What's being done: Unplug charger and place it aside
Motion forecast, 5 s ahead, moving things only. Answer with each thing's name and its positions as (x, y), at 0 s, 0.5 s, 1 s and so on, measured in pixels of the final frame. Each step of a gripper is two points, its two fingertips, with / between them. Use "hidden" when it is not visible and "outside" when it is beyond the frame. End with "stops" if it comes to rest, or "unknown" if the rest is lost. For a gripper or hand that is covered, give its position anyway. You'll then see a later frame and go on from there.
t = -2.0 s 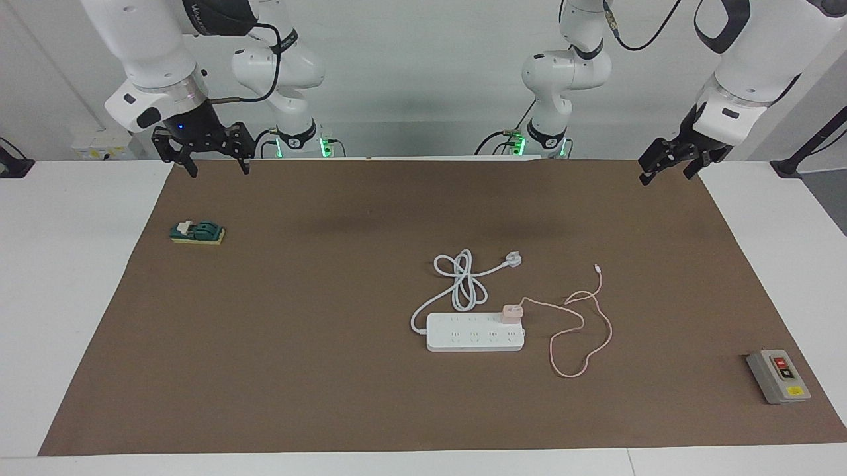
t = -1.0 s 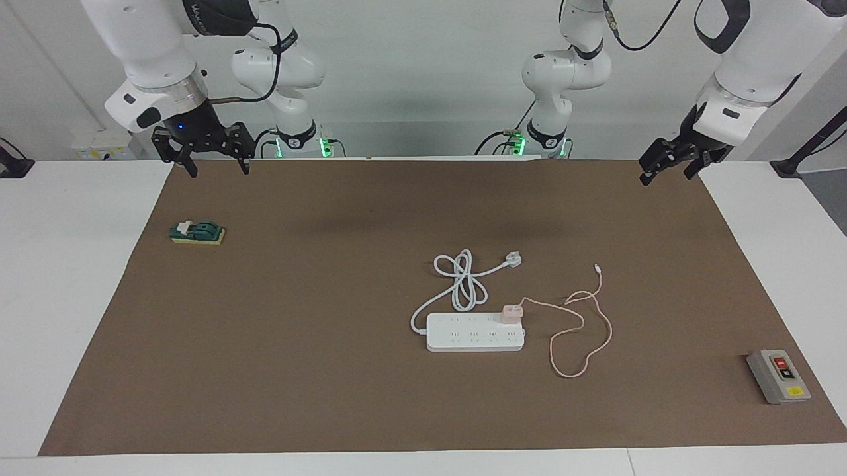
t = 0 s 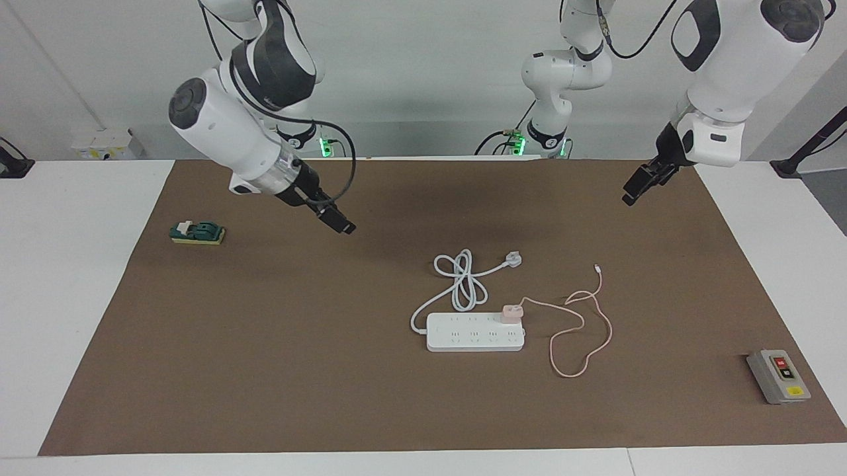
pink charger with cable: (512, 312) (512, 312) (512, 312) (512, 312) (512, 312) (512, 312) (512, 312) (512, 312) (516, 309) (577, 296) (651, 278)
robot's left gripper: (631, 201)/(660, 182) (603, 256)/(616, 224) (569, 309)/(565, 272) (536, 329)/(531, 292) (517, 329)/(515, 295) (515, 330)/(512, 297) (514, 323)/(512, 313) (514, 323)/(512, 313) (517, 321)/(515, 310) (577, 310)/(575, 299) (657, 287)/(658, 277)
robot's right gripper: (331, 205)/(350, 228) (395, 252)/(398, 288) (426, 288)/(429, 325) (437, 311)/(442, 348) (445, 308)/(452, 344) (443, 310)/(452, 345) (439, 315)/(448, 348) (439, 315)/(448, 348) (439, 315)/(448, 348) (439, 315)/(448, 348) (423, 301)/(431, 338)

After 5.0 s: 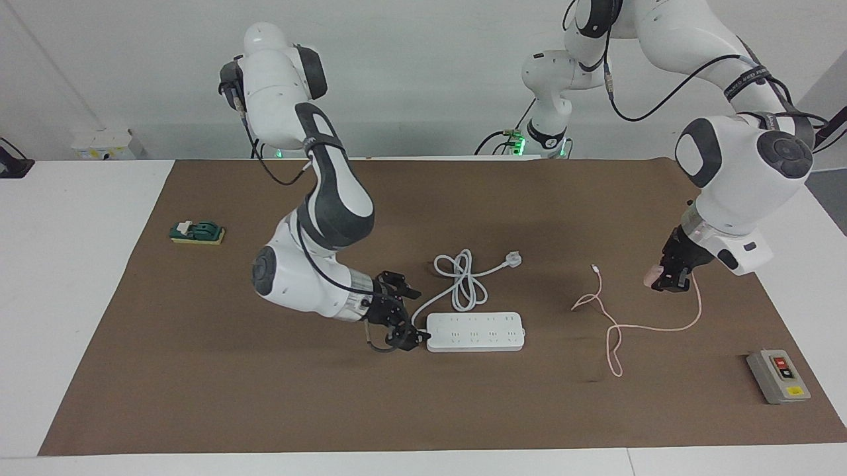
pink charger with cable: (656, 276) (672, 270) (675, 266) (637, 309) stops
robot's left gripper: (659, 287)/(660, 276) (675, 279)/(680, 270) (679, 274)/(685, 266) (663, 279)/(679, 261) (664, 272)/(694, 254) (667, 239)/(701, 224) (677, 208)/(718, 199) (674, 186)/(717, 179) (662, 182)/(706, 176) (644, 174)/(688, 166) (644, 169)/(688, 162)
robot's right gripper: (418, 298)/(427, 335) (357, 260)/(378, 289) (261, 234)/(306, 235) (205, 207)/(254, 200) (187, 192)/(236, 189) (191, 182)/(241, 179) (196, 181)/(245, 179) (205, 181)/(253, 178) stops

